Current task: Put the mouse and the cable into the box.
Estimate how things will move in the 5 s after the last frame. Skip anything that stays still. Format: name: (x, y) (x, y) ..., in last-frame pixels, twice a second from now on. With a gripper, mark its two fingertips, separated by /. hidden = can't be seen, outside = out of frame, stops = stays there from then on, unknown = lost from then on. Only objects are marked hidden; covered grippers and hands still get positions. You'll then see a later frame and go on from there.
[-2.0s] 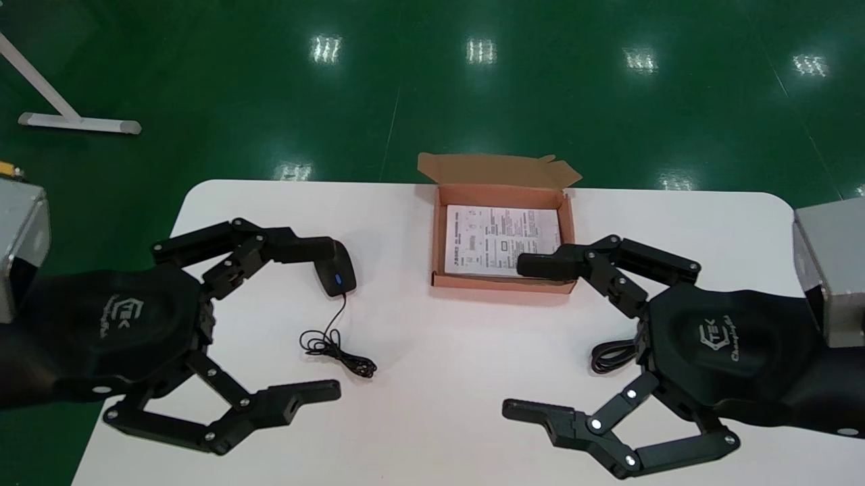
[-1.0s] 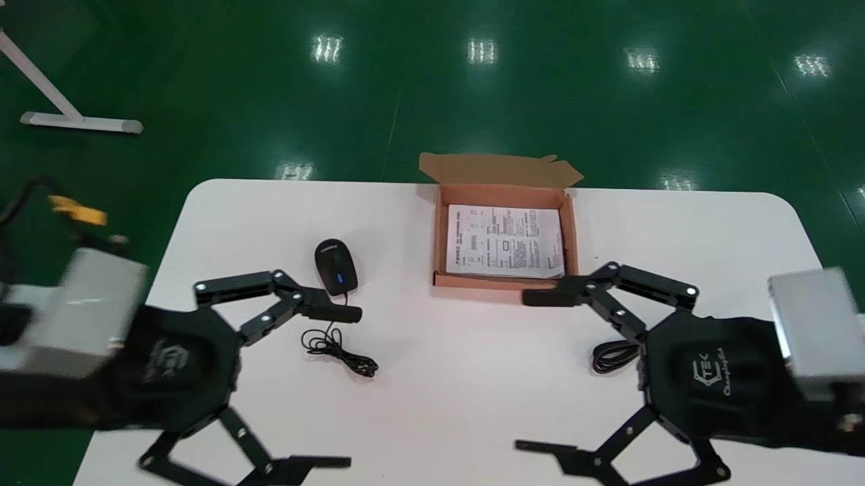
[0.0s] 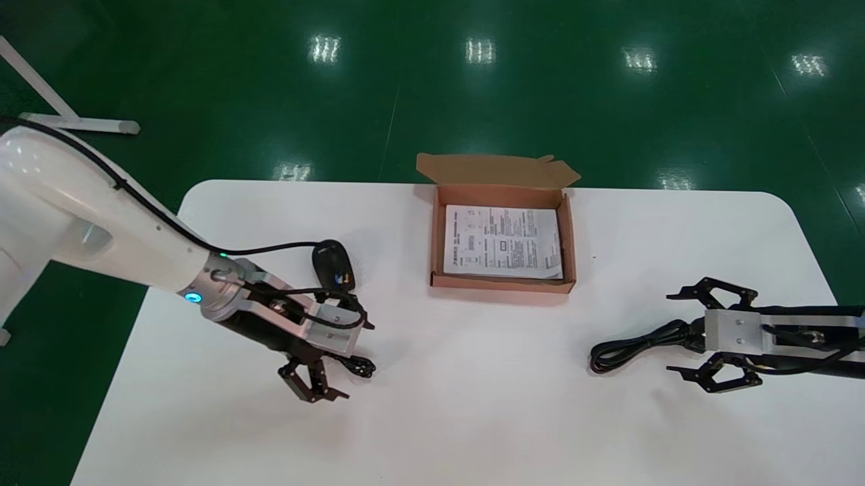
black wired mouse: (335, 267) (335, 267) (335, 267) (335, 267) (335, 267) (335, 265) (329, 225) (312, 10) (437, 16) (388, 23) (430, 88)
bundled black power cable: (655, 344) (655, 344) (655, 344) (655, 344) (654, 342) (647, 326) (628, 284) (542, 179) (495, 222) (497, 230) (497, 240)
robot's left gripper: (354, 397)/(377, 339) (325, 388)/(350, 338) (318, 380)/(341, 331) (320, 377)/(341, 331) (326, 372)/(341, 340) (333, 361)/(339, 348) (335, 242)/(337, 236) outside outside outside (503, 86)/(505, 79)
robot's right gripper: (670, 345)/(673, 286) (690, 348)/(690, 294) (683, 343)/(684, 292) (682, 341)/(683, 293) (678, 332)/(678, 302) (675, 320)/(675, 310) (660, 242)/(660, 237) (566, 178)/(566, 173) (529, 209)/(529, 205) (554, 198)/(555, 188) (658, 139)/(672, 108)

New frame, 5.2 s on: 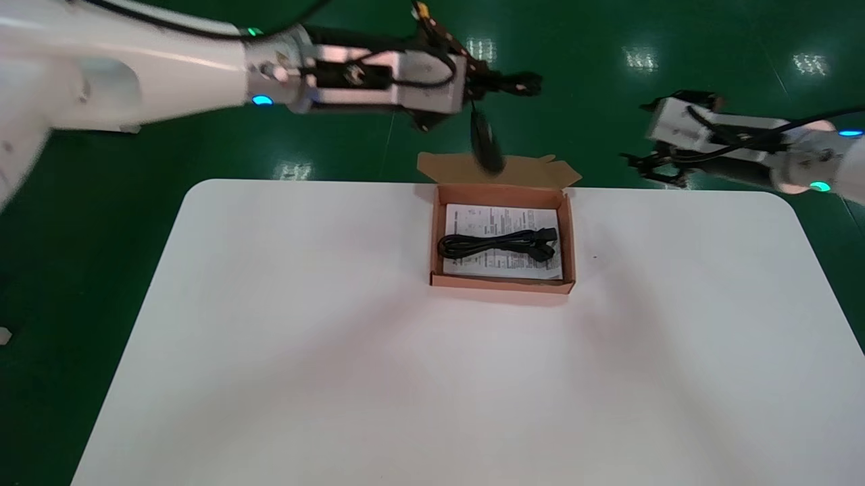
black wired mouse: (487, 142) (466, 208) (476, 251) (459, 243) (448, 215) (437, 188) (449, 223) (467, 242) (470, 233) (477, 231) (484, 228)
robot's left gripper: (520, 123)/(522, 116) (533, 182)/(534, 176) (528, 225)/(530, 219) (523, 245)/(525, 240) (488, 196)/(490, 191) (481, 173)/(483, 168) (494, 207)/(495, 202) (500, 229)/(501, 224) (489, 228)/(490, 223) (487, 230)/(490, 220) (498, 260)/(498, 225)
robot's right gripper: (681, 147)/(698, 108) (694, 172)/(716, 121) (714, 179)/(738, 125) (732, 178)/(757, 123) (756, 183)/(782, 128) (765, 190)/(791, 134) (772, 200)/(797, 144) (804, 204)/(831, 148) (806, 217)/(830, 160) (804, 217)/(828, 161) (754, 197)/(787, 142)

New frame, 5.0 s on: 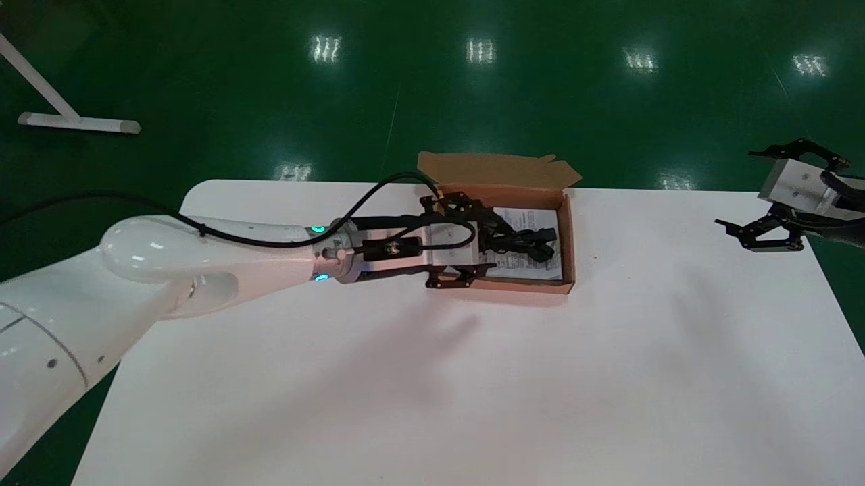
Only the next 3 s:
robot's left gripper: (498, 260)/(498, 225) (491, 275)/(473, 213) (448, 286)/(427, 210) (379, 339)/(367, 242) (327, 404)/(327, 285) (334, 393)/(333, 278) (337, 390)/(334, 276)
robot's right gripper: (754, 197)/(787, 142) (664, 182)/(702, 125) (603, 206)/(637, 143) (555, 289)/(574, 205) (538, 398)/(541, 280) (540, 378)/(546, 267) (540, 372)/(547, 263)

